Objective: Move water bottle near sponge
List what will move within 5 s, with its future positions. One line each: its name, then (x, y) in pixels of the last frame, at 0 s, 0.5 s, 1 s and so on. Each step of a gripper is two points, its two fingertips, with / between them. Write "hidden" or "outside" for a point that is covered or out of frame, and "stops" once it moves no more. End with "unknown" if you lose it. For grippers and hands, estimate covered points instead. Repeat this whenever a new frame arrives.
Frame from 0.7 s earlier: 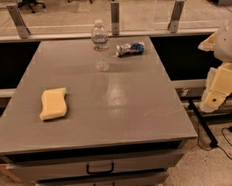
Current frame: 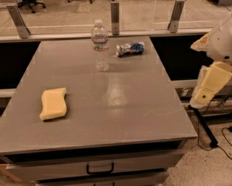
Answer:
robot gripper: (193, 105)/(191, 47) (168, 100)/(172, 51) (155, 93)/(164, 50) (147, 86)/(161, 48) (134, 80)/(149, 45) (119, 75)/(133, 41) (104, 70)/(118, 37) (95, 63)/(110, 34) (90, 57)/(103, 36) (90, 50)/(99, 37) (92, 50)/(101, 38)

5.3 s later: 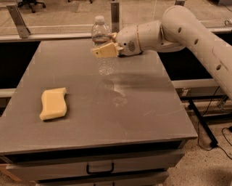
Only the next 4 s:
clear plastic water bottle: (103, 46) (99, 49) (91, 57) (83, 65) (74, 73) (71, 74) (67, 75) stops
robot gripper: (92, 51)/(100, 39) (88, 54)/(97, 41) (79, 62)/(88, 49) (70, 69)/(80, 57) (61, 77)/(72, 65) (58, 87)/(72, 63) (54, 97)/(73, 62) (63, 97)/(85, 57) (79, 91)/(106, 50)

